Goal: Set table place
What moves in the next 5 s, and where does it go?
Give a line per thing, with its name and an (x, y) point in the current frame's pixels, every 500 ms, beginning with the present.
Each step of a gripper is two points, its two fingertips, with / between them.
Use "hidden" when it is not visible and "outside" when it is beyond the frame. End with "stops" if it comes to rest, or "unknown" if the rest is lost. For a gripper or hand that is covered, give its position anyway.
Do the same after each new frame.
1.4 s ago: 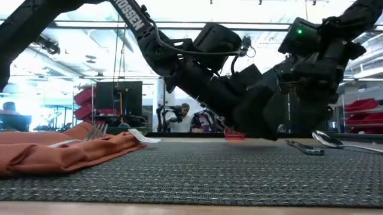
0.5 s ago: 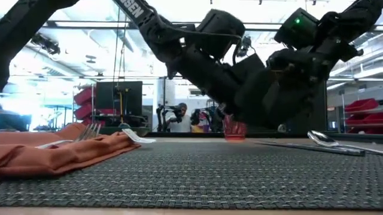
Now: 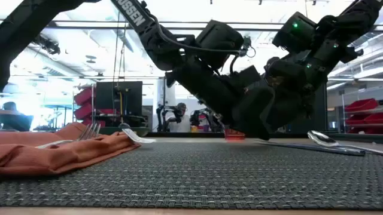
silver table knife: (317, 148) (320, 148) (322, 148) (324, 148) (328, 148) (332, 148) (335, 148) (338, 147) (340, 146) (335, 141) (326, 136)
silver fork: (73, 139) (78, 138) (83, 138) (87, 138) (83, 138) (79, 138) (75, 138) (77, 138) (78, 138) (75, 138) (69, 139)
left gripper: (267, 140)/(269, 139) (271, 141)/(273, 140) (275, 142)/(277, 141) (279, 143)/(281, 142) (278, 144)/(281, 143) (278, 144)/(280, 143) (277, 145)/(279, 143) (278, 145)/(280, 143) (279, 145)/(281, 143) (266, 146)/(268, 144) (248, 148)/(251, 146)
right gripper: (268, 133)/(262, 129) (272, 133)/(265, 130) (276, 134)/(269, 131) (280, 135)/(272, 131) (282, 137)/(274, 134) (285, 139)/(277, 137) (287, 142)/(280, 139) (286, 142)/(281, 140) (285, 143)/(281, 140) (280, 137)/(276, 134) (274, 130)/(270, 127)

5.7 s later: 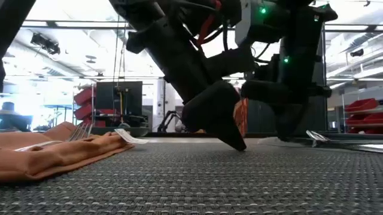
silver table knife: (323, 145) (330, 149) (330, 149) (330, 149) (333, 149) (335, 148) (335, 152) stops
orange cloth napkin: (57, 152) (49, 150) stops
silver fork: (60, 139) (45, 138) stops
left gripper: (242, 151)/(245, 149) (233, 149)/(238, 147) (266, 124)/(269, 121) (275, 143)/(278, 141) (276, 146)/(279, 144) (277, 147)/(280, 145) (277, 147)/(280, 145) (263, 150)/(266, 148) (253, 153)/(257, 150) stops
right gripper: (284, 140)/(279, 139) (278, 139)/(272, 137) (281, 121)/(276, 119) (290, 145)/(282, 142) (288, 146)/(282, 143) (285, 142)/(279, 140) (279, 131)/(273, 128) (329, 123)/(324, 119) outside outside outside

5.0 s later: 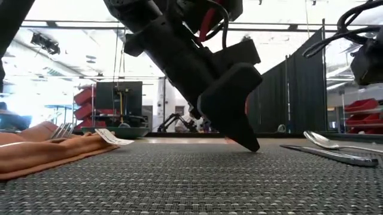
silver table knife: (334, 155) (327, 156) (321, 156) stops
dark teal plate: (116, 133) (116, 133) (116, 133) (116, 133) (116, 133) (116, 133) (116, 133) (116, 133) (134, 128) (165, 119) (190, 116)
left gripper: (256, 152)/(259, 149) (255, 152)/(259, 149) (255, 152)/(259, 149) (212, 138)/(216, 136) (169, 125)/(173, 123) (129, 116)/(132, 115) (114, 131)/(121, 127) (113, 137)/(119, 131) (125, 134)/(130, 128) (145, 128)/(151, 122) (160, 127)/(167, 120)
right gripper: outside outside outside outside outside (332, 112)/(328, 108) (320, 129)/(316, 125) (317, 141)/(314, 137) (320, 141)/(316, 138) (325, 142)/(321, 138) (329, 143)/(325, 139)

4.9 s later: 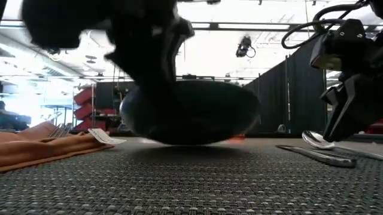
dark teal plate: (190, 113) (190, 137) stops
orange translucent cup: (235, 113) (235, 113) (235, 113) (235, 113) (235, 113) (242, 111) (262, 105) (275, 102) (277, 104) (280, 106) (281, 106)
left gripper: (160, 124)/(168, 117) (156, 142)/(168, 134) (148, 77)/(172, 74) (135, 95)/(146, 93) (130, 101)/(136, 98) (131, 98)/(137, 96) (134, 98)/(138, 96) (135, 97)/(139, 95) (134, 96)/(139, 93) (134, 94)/(138, 91) (109, 94)/(114, 91)
right gripper: (329, 142)/(324, 139) (332, 144)/(327, 140) (309, 114)/(306, 110) (262, 72)/(259, 69) (241, 74)/(238, 72) (246, 90)/(242, 89) (265, 85)/(260, 83) (277, 78)/(273, 75) (280, 70)/(276, 67) (284, 61)/(280, 58) (339, 59)/(334, 55)

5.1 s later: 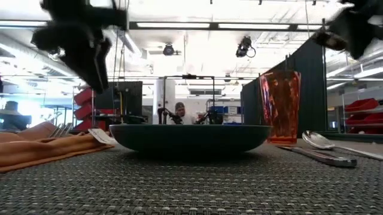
silver table knife: (321, 156) (321, 156) (318, 157) (315, 155) (308, 152) stops
left gripper: (101, 94)/(106, 91) (105, 131)/(109, 130) (96, 140)/(100, 138) (101, 141)/(105, 139) (97, 140)/(101, 139) (118, 118)/(122, 116) (104, 84)/(121, 76) (90, 50)/(121, 36) (81, 73)/(111, 54) (84, 76)/(112, 51) (82, 78)/(110, 56)
right gripper: (357, 59)/(352, 55) outside outside outside outside outside outside (305, 43)/(283, 26) (325, 60)/(304, 37) (324, 62)/(304, 32) (320, 78)/(296, 52)

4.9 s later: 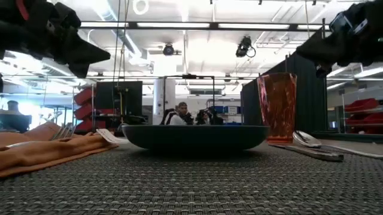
left gripper: (82, 78)/(111, 56) (80, 79)/(105, 54) (78, 79)/(100, 52) (79, 75)/(99, 43) stops
right gripper: (320, 78)/(296, 51) (321, 81)/(296, 56) (321, 84)/(296, 60) stops

